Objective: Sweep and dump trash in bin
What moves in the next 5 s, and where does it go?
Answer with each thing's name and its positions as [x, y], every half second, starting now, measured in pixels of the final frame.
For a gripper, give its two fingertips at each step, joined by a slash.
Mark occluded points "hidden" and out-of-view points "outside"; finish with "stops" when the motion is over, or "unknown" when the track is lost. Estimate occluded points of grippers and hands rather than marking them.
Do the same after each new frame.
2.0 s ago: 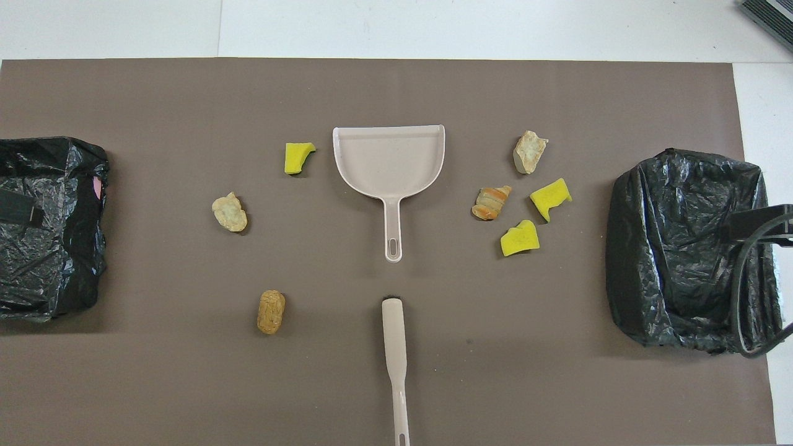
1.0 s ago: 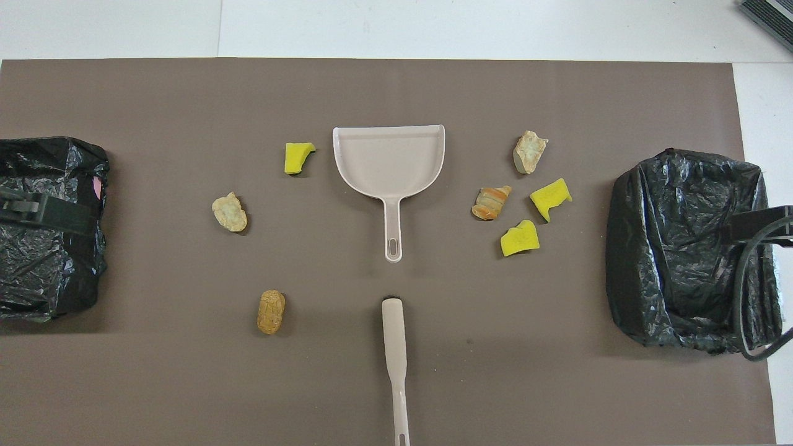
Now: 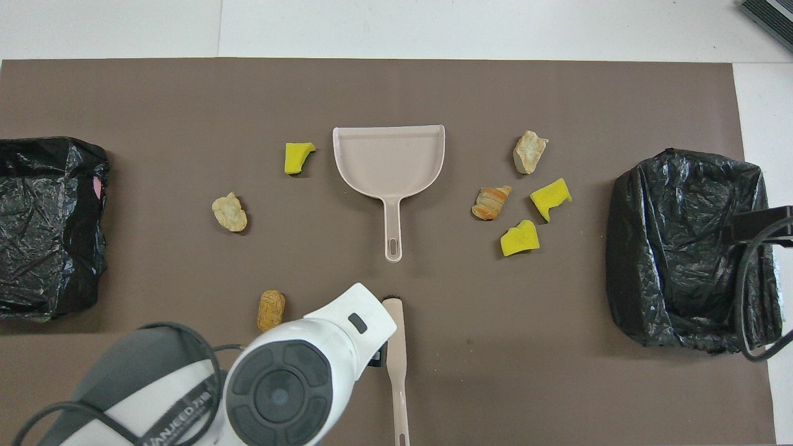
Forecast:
beige hand brush: [396, 370] [396, 370] [396, 370] [396, 370] [381, 371] [340, 378] [287, 370] [244, 350] [224, 305] [222, 250] [239, 205]
brown oval nugget: [270, 311] [270, 311] [270, 311] [270, 311] [270, 311] [270, 311] [270, 311] [255, 303] [230, 287] [223, 279] [223, 279]
robot's left gripper: [361, 341]/[301, 337] [417, 403]/[365, 400] [422, 415]/[373, 411] [418, 412]/[380, 409] [388, 408]/[375, 408] [342, 425]/[328, 424] [274, 415]/[262, 409] [221, 393]/[210, 386] [212, 339]/[201, 331] [203, 283]/[192, 276] [233, 238]/[220, 236]
robot's right gripper: outside/[729, 235] [780, 253]/[707, 248] [769, 255]/[697, 249] [768, 256]/[696, 250] [768, 256]/[696, 250] [683, 232]/[615, 224] [513, 186]/[460, 175] [424, 220]/[377, 215] [418, 227]/[373, 221] [403, 228]/[387, 226] [406, 225]/[390, 227]

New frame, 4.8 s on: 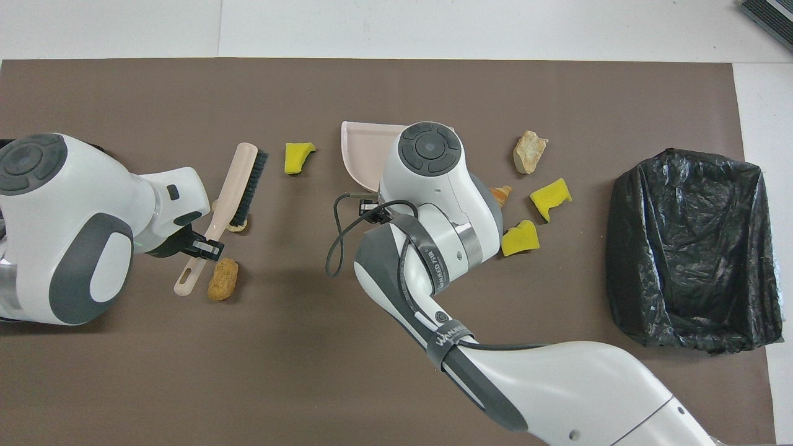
beige dustpan: [396, 175] [405, 193] [406, 219] [397, 246] [386, 256] [369, 258] [368, 264] [373, 268] stops
beige hand brush: [222, 217] [272, 182] [311, 166] [316, 189] [292, 238] [256, 285] [197, 265] [192, 245] [223, 237] [310, 264] [308, 286]
yellow sponge piece: [297, 157] hidden hidden hidden hidden hidden [265, 208] [265, 208] [272, 210] [366, 231] [387, 259]
pale bread piece: [229, 212] [229, 212] [229, 212] hidden hidden hidden [221, 214] [225, 217] [247, 220] [337, 243] [361, 260]
robot's left gripper: [215, 253]/[202, 249] [281, 212]/[269, 214] [340, 185]/[329, 190] [342, 207]/[331, 213] [308, 269]/[296, 276] [274, 310]/[260, 316] [203, 288]/[189, 294] [201, 274]/[187, 276] [228, 268]/[215, 267] [310, 297]/[298, 294] [334, 323]/[322, 320]
robot's right gripper: [401, 224]/[385, 223] [452, 224]/[437, 235] [471, 237]/[464, 253] [462, 262]/[456, 277] [449, 274]/[442, 290] [430, 280]/[422, 295] [433, 278]/[428, 294] [438, 278]/[433, 294] stops

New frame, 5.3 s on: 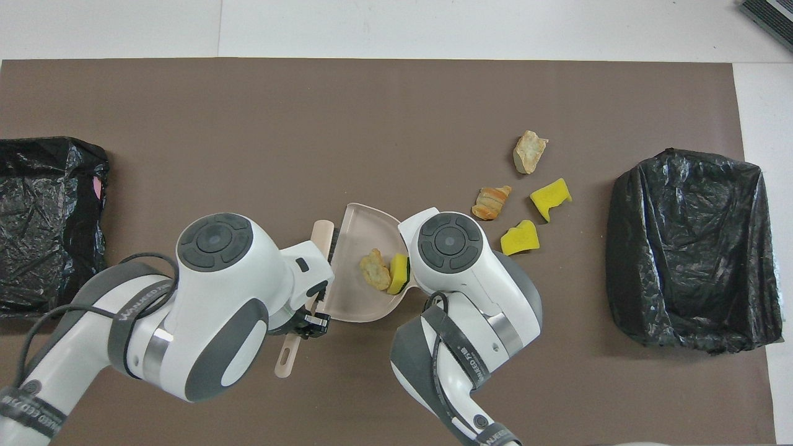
beige dustpan: [377, 268] [377, 268] [378, 268] [378, 269] [378, 269] [378, 269] [393, 258] [467, 216] [594, 186] [722, 222] [774, 262]
beige hand brush: [307, 297] [246, 313] [185, 328] [262, 309] [328, 326] [326, 329] [307, 342] [323, 377] [353, 404] [361, 403] [365, 400]
yellow sponge piece: [398, 274] [398, 274] [398, 275] [399, 276] [398, 281] [387, 295] [399, 286] [464, 246] [579, 222] [707, 259] [749, 298]
pale bread piece: [374, 269] [375, 270] [375, 271] [377, 273] [385, 273] [382, 271] [396, 262] [467, 224] [590, 198] [720, 234] [758, 271]
brown oval nugget: hidden hidden [223, 279] [281, 263] [366, 257] [371, 230] [386, 216] [460, 171] [591, 137] [722, 173] [765, 218]
robot's left gripper: [305, 331]/[291, 329] [226, 358]/[211, 362] [202, 357]/[187, 362] [273, 337]/[260, 340] [334, 359]/[321, 358] [333, 364]/[319, 362] [306, 371]/[292, 371] [331, 421]/[316, 421] outside [371, 445]/[358, 445] [377, 441]/[358, 442]
robot's right gripper: [442, 277]/[437, 293] [442, 277]/[437, 293] [443, 280]/[439, 296] [445, 283]/[440, 298] [445, 283]/[440, 298] [445, 283]/[440, 298] [453, 275]/[448, 291] [528, 238]/[520, 254] [669, 225]/[657, 241] outside outside

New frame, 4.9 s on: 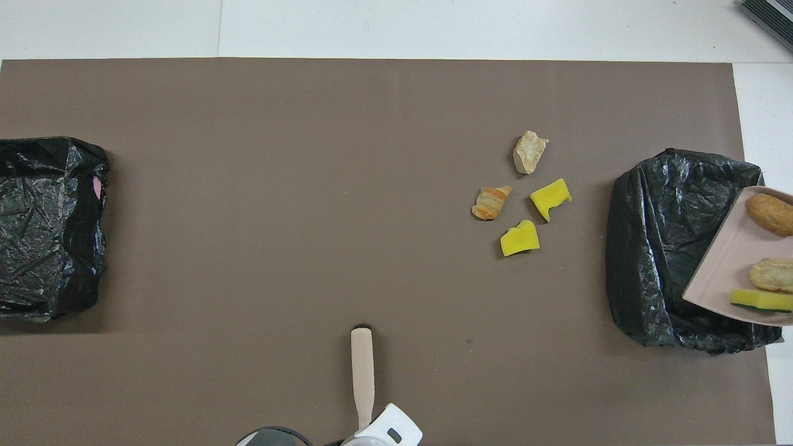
beige dustpan: [771, 265] [788, 250] [792, 250] [762, 236] [626, 206] [475, 198] [373, 191] [357, 193] stops
yellow sponge piece: [762, 301] [695, 283] [688, 296] [690, 302] [690, 304] hidden [690, 304] stops
pale bread piece: [777, 275] [678, 254] [663, 250] [663, 250] hidden hidden [663, 250] stops
brown oval nugget: [773, 214] [730, 232] [698, 239] hidden [693, 240] hidden [693, 240] stops
robot's left gripper: [375, 442]/[360, 442] [389, 427]/[341, 430] [355, 333]/[303, 335] [248, 258]/[186, 258] [152, 229]/[79, 225] [124, 215]/[50, 208] [113, 215]/[39, 207] [110, 214]/[35, 207] [112, 209]/[37, 201] [182, 188]/[114, 178] [310, 204]/[253, 197]
robot's right gripper: outside outside outside outside [691, 259]/[673, 275] [497, 259]/[478, 263] [376, 240]/[359, 240] [370, 240]/[347, 241] [407, 266]/[354, 273] [402, 381]/[345, 388] [397, 426]/[346, 427]

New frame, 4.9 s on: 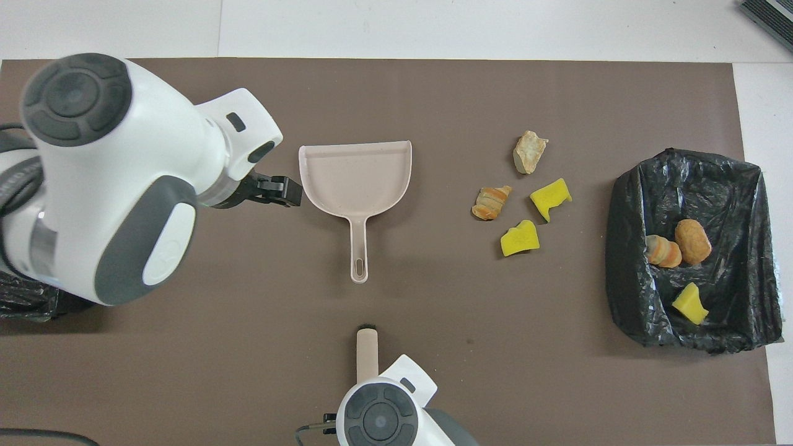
beige dustpan: [357, 193] [357, 193] [357, 193] [353, 194] [350, 189] [359, 207] [366, 224] [375, 240] [381, 249] stops
beige hand brush: [367, 398] [367, 398] [375, 399] [408, 388] [490, 340] [570, 257] [587, 229] [519, 255] [445, 285] [463, 283] [538, 231]
orange striped croissant piece: [491, 202] [491, 202] [491, 202] [491, 202] [491, 202] [491, 202] [491, 202] [455, 204] [420, 206] [410, 207] [410, 207]
yellow sponge piece: [550, 198] [550, 198] [550, 198] [550, 198] [550, 198] [550, 198] [548, 199] [489, 220] hidden [398, 255] [396, 255]
yellow sponge piece: [519, 239] [519, 239] [519, 239] [519, 239] [519, 239] [519, 239] [519, 239] [481, 266] [443, 278] [425, 278] [420, 279]
robot's left gripper: [289, 198]/[231, 191] [366, 221]/[317, 218] [379, 232]/[334, 231] [362, 228]/[341, 227] [343, 224]/[328, 220] [323, 236]/[312, 224] [322, 249]/[316, 234] [333, 265]/[329, 250] [334, 271]/[330, 256] stops
robot's right gripper: [399, 421]/[347, 423] [398, 441]/[350, 440] [382, 445]/[368, 444] [409, 438]/[395, 437] [503, 384]/[488, 383] [593, 287]/[578, 290] [616, 250]/[603, 256] [548, 279]/[536, 283] [453, 322]/[441, 324] [448, 329]/[436, 330] [563, 271]/[550, 277]

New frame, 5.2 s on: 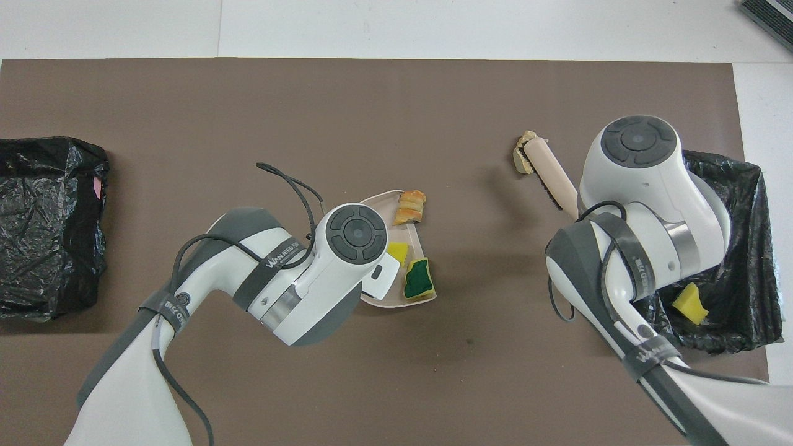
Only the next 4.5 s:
beige dustpan: [378, 251] [376, 249] [372, 248] [369, 247] [364, 246] [353, 247] [283, 231] [163, 214] [30, 207] hidden
beige hand brush: [570, 203] [582, 182] [509, 216] [422, 260] [442, 265] [542, 241] [540, 253] [442, 305] [407, 336] [404, 345]
pale angular bread chunk: [529, 151] [528, 151] hidden hidden [384, 219] [376, 220] [311, 205] [194, 186] [49, 178] hidden
orange striped croissant piece: [410, 207] [408, 205] hidden hidden [363, 216] [352, 217] [279, 199] [159, 184] hidden hidden
yellow sponge piece: [395, 255] [392, 252] hidden hidden hidden [347, 245] [273, 233] [151, 222] hidden hidden
yellow sponge piece: [419, 279] [417, 274] hidden hidden [398, 271] [375, 269] [301, 255] [189, 240] [47, 235] hidden
robot's left gripper: [329, 273]/[325, 258] [327, 274]/[322, 259] [326, 274]/[320, 259] [323, 274]/[317, 259] [322, 271]/[317, 256] [310, 263]/[307, 248] [234, 241]/[232, 224] [91, 232]/[89, 214] outside outside
robot's right gripper: [598, 236]/[586, 243] [608, 200]/[597, 208] [529, 250]/[519, 255] [427, 300]/[416, 304] [436, 309]/[424, 311] [570, 283]/[557, 287] [573, 285]/[559, 289] [442, 350]/[428, 352] [418, 379]/[405, 380] [413, 387]/[400, 387]

